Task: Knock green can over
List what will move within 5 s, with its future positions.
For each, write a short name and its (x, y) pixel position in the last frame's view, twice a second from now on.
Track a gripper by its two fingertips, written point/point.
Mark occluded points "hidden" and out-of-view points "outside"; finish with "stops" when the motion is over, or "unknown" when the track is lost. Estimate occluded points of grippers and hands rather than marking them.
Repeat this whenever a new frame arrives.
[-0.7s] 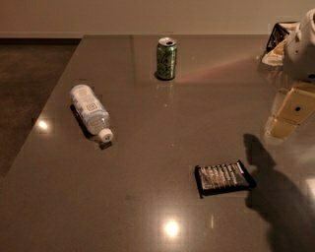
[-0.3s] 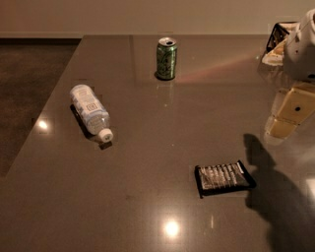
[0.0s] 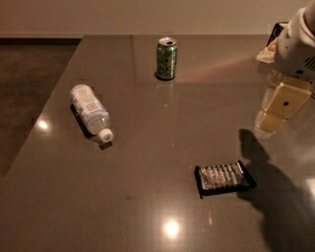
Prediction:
green soda can: (166, 59) (166, 59) (166, 59) (166, 59) (166, 59) (166, 59) (166, 59) (166, 59) (164, 59) (164, 60) (176, 69)
robot gripper: (261, 134)/(259, 58) (239, 120)/(247, 55) (218, 107)/(236, 50) (199, 94)/(222, 46) (181, 81)/(204, 43) (171, 76)/(194, 41) (161, 71)/(186, 39) (154, 65)/(172, 42) (152, 62)/(164, 47) (154, 60)/(162, 50) (166, 70)/(172, 59)

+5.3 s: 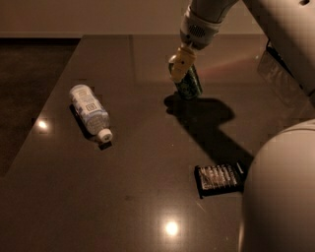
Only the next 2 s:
green soda can: (185, 78) (189, 93) (190, 104) (187, 113) (173, 124)
robot gripper: (175, 79)/(180, 67) (181, 99)/(183, 85) (184, 114)/(185, 98) (188, 128)/(187, 106) (193, 149)/(190, 110)

